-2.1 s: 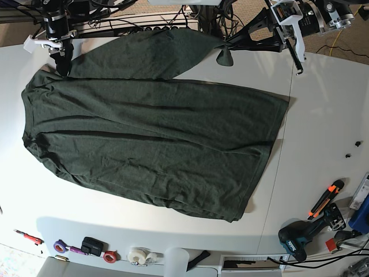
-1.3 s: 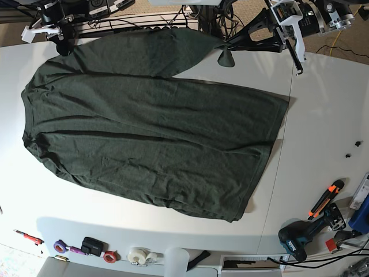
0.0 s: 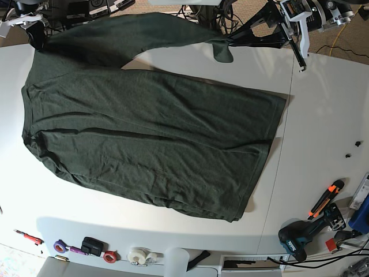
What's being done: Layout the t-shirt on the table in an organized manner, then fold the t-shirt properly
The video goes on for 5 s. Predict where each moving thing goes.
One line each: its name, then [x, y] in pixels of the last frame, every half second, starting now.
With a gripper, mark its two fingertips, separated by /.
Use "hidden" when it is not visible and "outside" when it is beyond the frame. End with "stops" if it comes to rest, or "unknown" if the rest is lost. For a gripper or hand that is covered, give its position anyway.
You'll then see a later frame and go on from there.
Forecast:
dark green long-sleeved t-shirt: [152, 122] [152, 123] [152, 127] [155, 133] [155, 137] stops
robot's left gripper: [235, 43]/[234, 42] [241, 34]/[240, 32] [208, 37]/[207, 35] [218, 85]/[217, 83] [252, 145]/[251, 144] [265, 150]/[264, 149] [261, 138]/[260, 137] [264, 140]/[251, 127] [281, 150]/[263, 137] [259, 144]/[241, 130] [259, 144]/[241, 130]
robot's right gripper: [45, 45]/[44, 45] [49, 44]/[48, 44] [45, 68]/[45, 67] [60, 94]/[60, 94] [58, 105]/[57, 105] [56, 101]/[55, 100] [63, 98]/[59, 96] [77, 98]/[63, 92] [50, 108]/[37, 100] [27, 83]/[23, 72] [44, 91]/[44, 80]

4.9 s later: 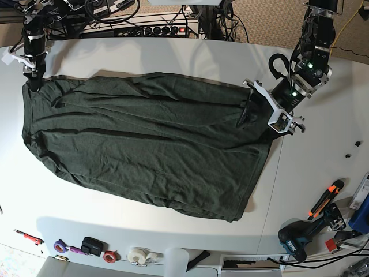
dark green long-sleeved t-shirt: [155, 138] [155, 138] [155, 138] [155, 138] [155, 138] [155, 138] [155, 138] [153, 137] [154, 130] [155, 122] [155, 120]
robot's left gripper: [260, 144]/[241, 130] [260, 144]/[241, 130] [259, 140]/[241, 128] [291, 127]/[273, 123] [293, 110]/[276, 109] [281, 115]/[265, 114] [268, 123]/[251, 120] [262, 116]/[260, 116] [280, 100]/[279, 100] [280, 85]/[278, 85] [277, 81]/[275, 81]
robot's right gripper: [46, 90]/[46, 80] [40, 88]/[40, 80] [44, 88]/[44, 87] [41, 87]/[41, 87] [43, 88]/[43, 87] [43, 88]/[43, 87] [43, 88]/[43, 87] [43, 85]/[42, 85] [33, 68]/[32, 67] [29, 63]/[28, 62] [28, 63]/[27, 62]

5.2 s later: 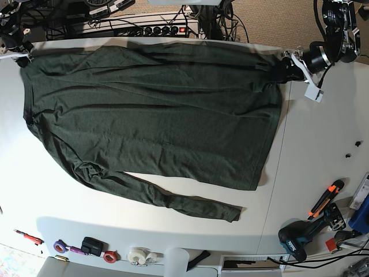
robot's left gripper: [278, 81]/[273, 80] [280, 84]/[270, 82] [309, 113]/[298, 111] [325, 127]/[313, 125] [325, 126]/[313, 124] [326, 127]/[314, 125] [311, 166]/[298, 165] [285, 191]/[275, 195] [265, 181]/[255, 184] [249, 185]/[248, 185] [241, 193]/[240, 194]
robot's right gripper: [31, 63]/[27, 59] [19, 71]/[12, 65] outside [41, 153]/[26, 148] [67, 164]/[54, 158] [61, 158]/[56, 156] [58, 158]/[58, 158] [59, 159]/[58, 158] [58, 159]/[58, 159] [58, 159]/[58, 159] [56, 170]/[55, 170]

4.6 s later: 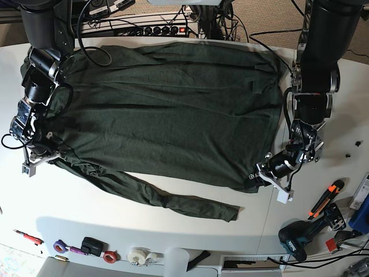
dark green long-sleeved t-shirt: [155, 118] [156, 118] [154, 109] [156, 102] [157, 98] [157, 98] [157, 98] [157, 97] [157, 94] [157, 90] [157, 88]
robot's left gripper: [249, 188]/[249, 188] [242, 189]/[242, 190] [256, 153]/[255, 153] [268, 130]/[268, 130] [269, 124]/[267, 123] [284, 128]/[278, 127] [318, 164]/[311, 162] stops
robot's right gripper: [58, 159]/[58, 159] [54, 167]/[53, 166] [45, 146]/[44, 146] [31, 119]/[30, 119] [34, 110]/[33, 110] [24, 138]/[14, 135] [56, 175]/[45, 172] [123, 172]/[110, 171] [105, 179]/[105, 179] [111, 118]/[110, 118] [137, 106]/[136, 107]

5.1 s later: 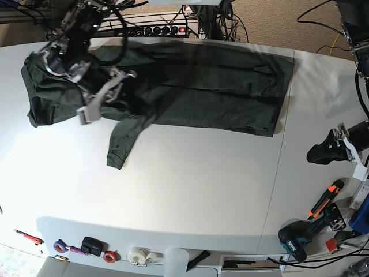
robot's left gripper: [318, 164]/[311, 162] [318, 164]/[311, 162] [314, 164]/[308, 162] [290, 163]/[285, 162] [290, 164]/[284, 163] [290, 164]/[285, 163] [290, 164]/[285, 163] [291, 166]/[285, 165] [291, 166]/[286, 165] [291, 166]/[286, 165] [291, 155]/[285, 153]
robot's right gripper: [145, 108]/[144, 108] [176, 97]/[163, 105] [111, 156]/[94, 154] [131, 156]/[123, 150] [142, 156]/[141, 156] [179, 136]/[178, 136] [259, 106]/[258, 107] [271, 108]/[270, 109] [276, 118]/[268, 132] [155, 195]/[140, 201] [43, 131]/[42, 131]

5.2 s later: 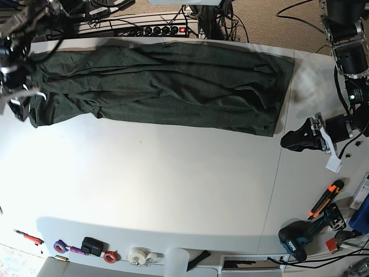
dark green long-sleeved t-shirt: [159, 86] [159, 86] [159, 86] [158, 86] [158, 86] [150, 86] [132, 85] [119, 84] [117, 84] stops
robot's left gripper: [291, 149]/[285, 147] [302, 100]/[296, 99] [285, 98]/[279, 97] [275, 100]/[267, 97] [266, 99]/[261, 97] [252, 98]/[251, 97] [208, 114]/[207, 114] [151, 94]/[150, 92] [142, 88]/[141, 86] [135, 95]/[128, 83] [121, 73]/[120, 60]
robot's right gripper: [29, 116]/[29, 116] [30, 98]/[30, 98] [30, 98]/[30, 98] [30, 98]/[30, 98] [30, 98]/[30, 98] [30, 98]/[30, 98] [30, 98]/[30, 98] [26, 94]/[25, 94] stops

